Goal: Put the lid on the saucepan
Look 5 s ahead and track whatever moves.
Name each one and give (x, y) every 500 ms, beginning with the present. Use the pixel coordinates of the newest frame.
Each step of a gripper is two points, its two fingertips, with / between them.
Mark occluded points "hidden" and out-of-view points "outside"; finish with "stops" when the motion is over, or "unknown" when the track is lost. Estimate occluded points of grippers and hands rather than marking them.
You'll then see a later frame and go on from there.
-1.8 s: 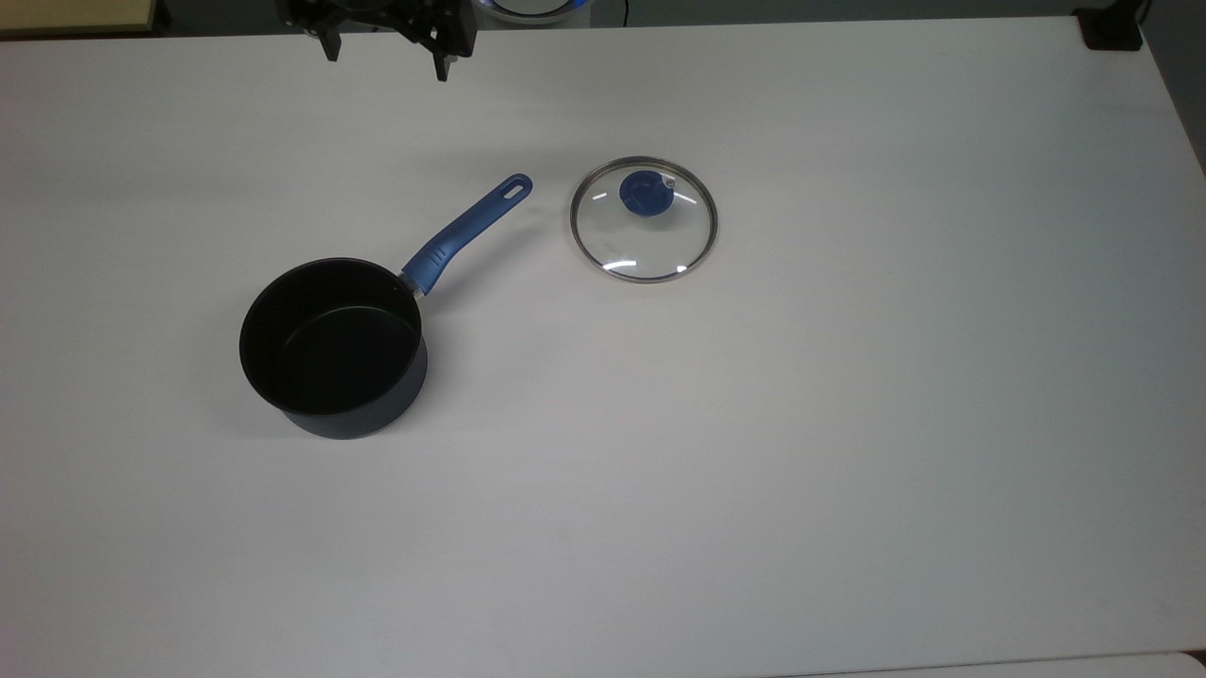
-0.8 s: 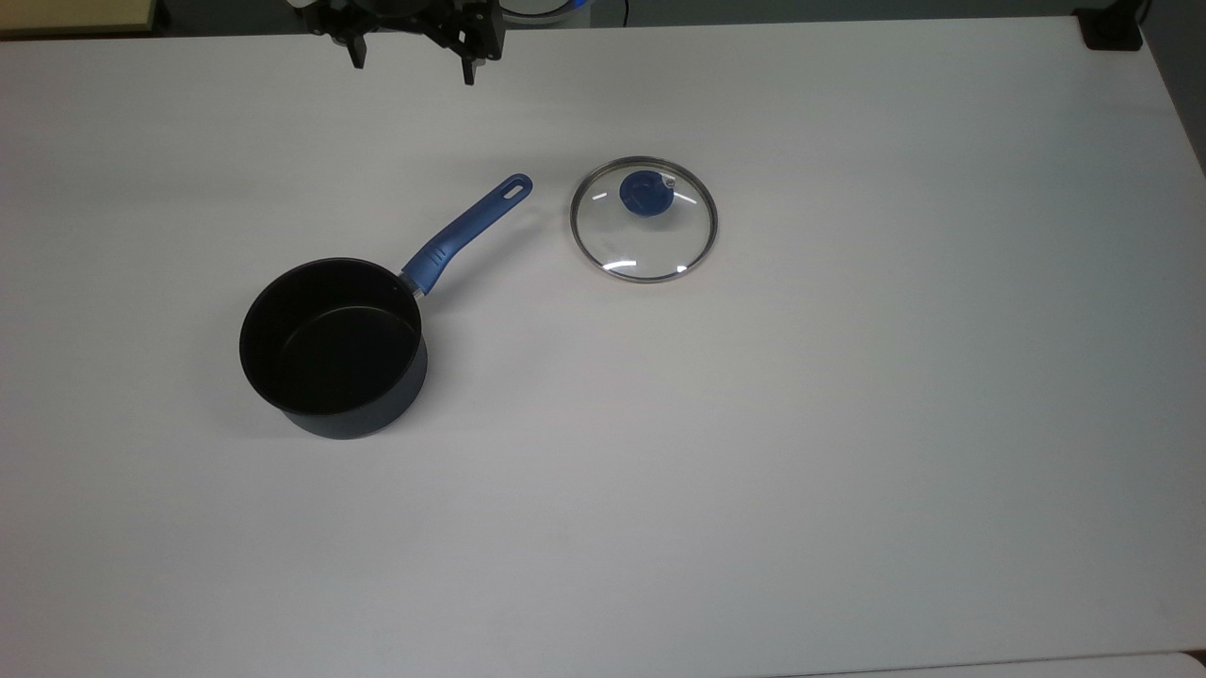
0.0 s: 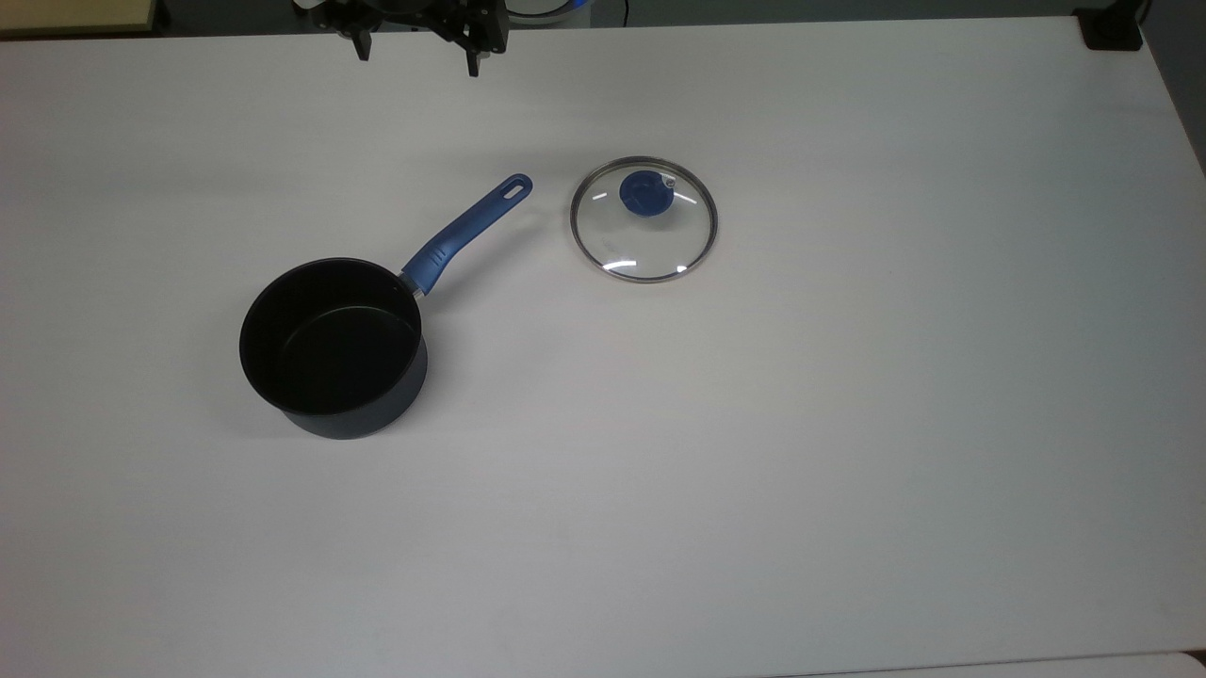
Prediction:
gripper: (372, 54)/(470, 68) (367, 53)/(466, 68) (358, 49)/(457, 65) (354, 56)/(455, 72) (459, 122)/(556, 120) (559, 182)/(643, 161) (592, 201)/(669, 176) (608, 194)/(682, 168) (617, 189)/(688, 162) (624, 198)/(693, 170) (632, 212)/(694, 186)

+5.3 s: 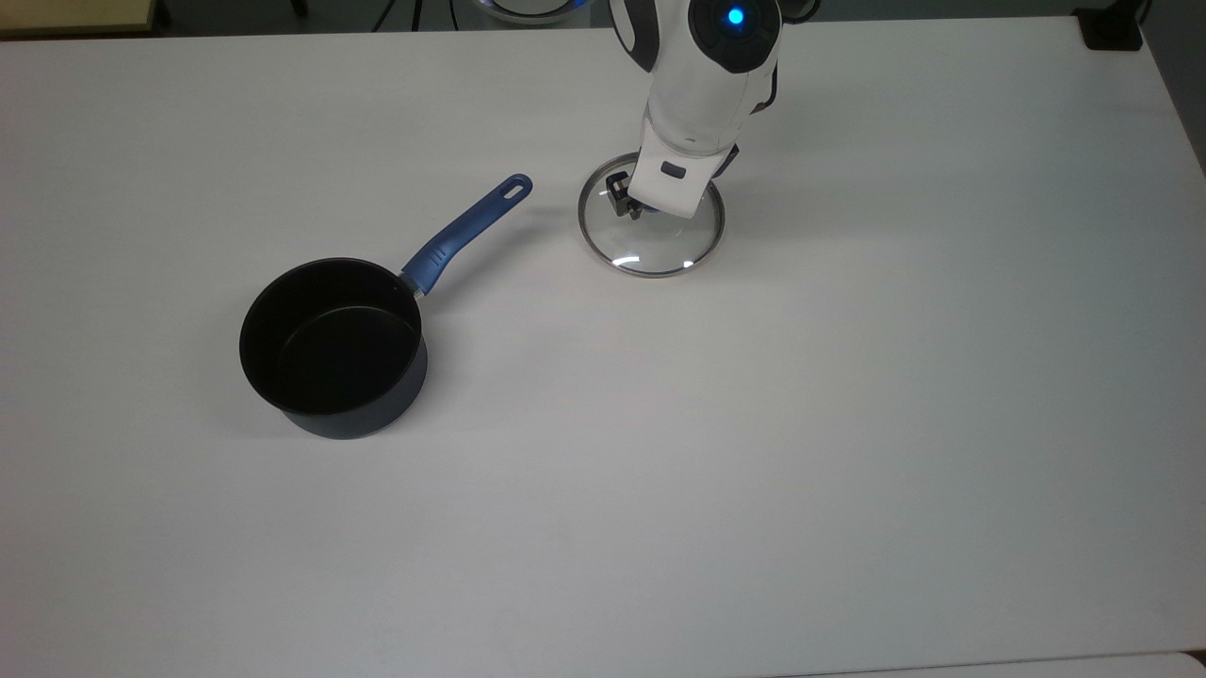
glass lid with blue knob: (652, 215) (651, 214) (643, 202) (622, 188) (569, 200) (474, 242) (419, 277) (375, 292) (332, 304) (325, 312) (329, 324)
gripper: (639, 211)/(686, 191) (641, 210)/(684, 193) (632, 196)/(678, 179) (614, 176)/(665, 162) (551, 186)/(608, 177) (445, 228)/(504, 224) (388, 265)/(449, 264) (350, 274)/(411, 276) (301, 282)/(362, 288) (293, 290)/(354, 296) (297, 305)/(357, 311)

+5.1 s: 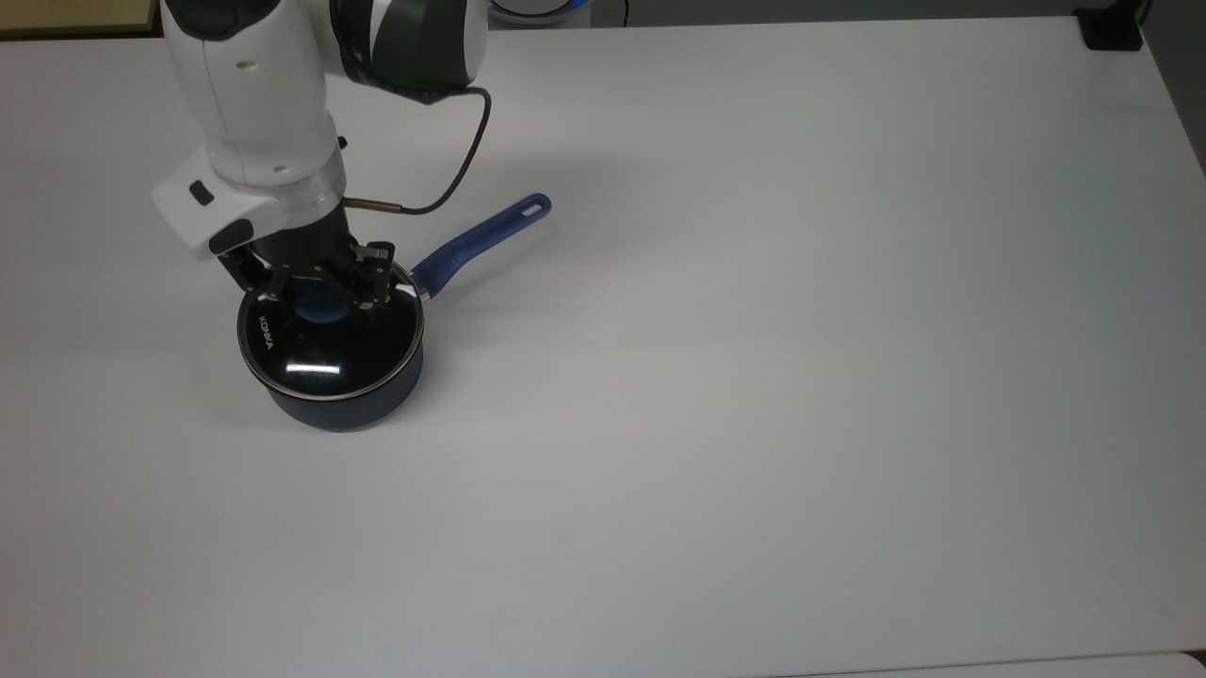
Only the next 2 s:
gripper: (297, 309)/(357, 315) (296, 316)/(359, 322) (269, 312)/(363, 322) (285, 207)/(385, 215) (345, 76)/(448, 75)

